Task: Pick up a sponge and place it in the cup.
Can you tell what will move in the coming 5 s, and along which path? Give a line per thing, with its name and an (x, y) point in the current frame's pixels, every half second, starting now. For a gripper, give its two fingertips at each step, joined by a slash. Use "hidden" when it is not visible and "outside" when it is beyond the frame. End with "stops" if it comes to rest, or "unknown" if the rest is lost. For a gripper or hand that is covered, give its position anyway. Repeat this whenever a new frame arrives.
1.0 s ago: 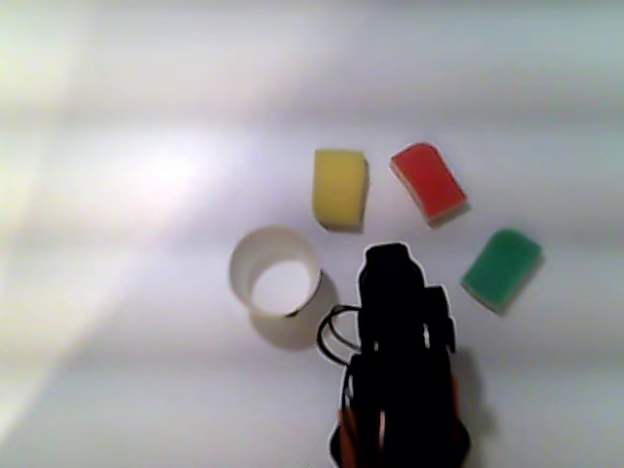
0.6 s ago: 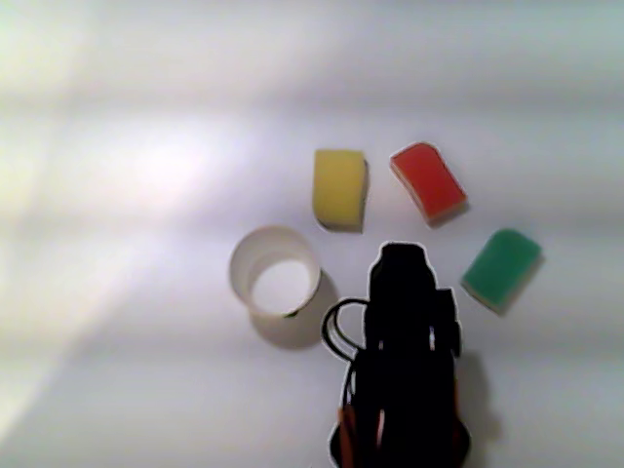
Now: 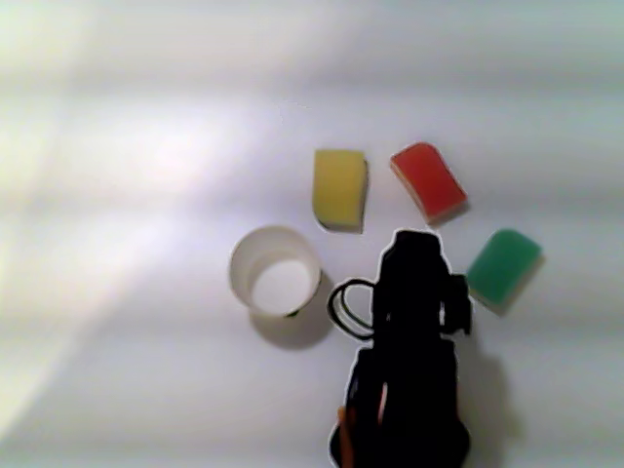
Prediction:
black robot gripper: (415, 253)/(414, 262) (417, 219)/(416, 229) (421, 180)/(419, 192) (432, 163)/(423, 174) (441, 163)/(419, 179) (449, 169)/(412, 189) (452, 169)/(406, 191) (455, 168)/(400, 192) (452, 172)/(399, 193) (438, 180)/(410, 193) (405, 191)/(384, 204)

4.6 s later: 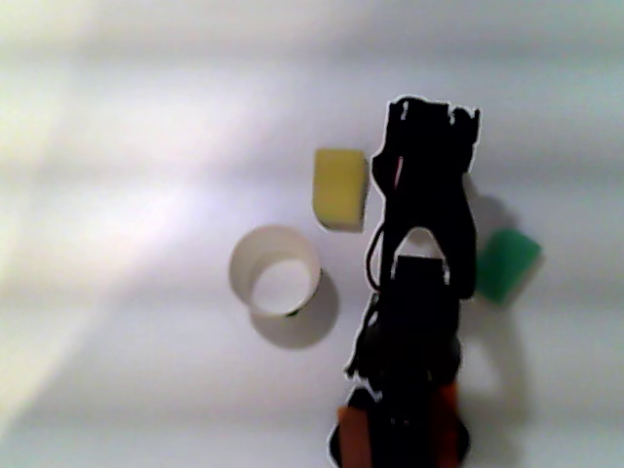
red sponge: hidden hidden hidden (312, 227) (280, 251) (261, 265) hidden (276, 268) stops
black robot gripper: (435, 181)/(412, 193) (397, 194)/(377, 207) (360, 206)/(341, 221) (323, 221)/(306, 237) (290, 242)/(275, 260) (274, 250)/(255, 273) (285, 227)/(269, 254) (334, 186)/(331, 205) (431, 140)/(428, 152) (434, 167)/(431, 175) (405, 189)/(404, 199)

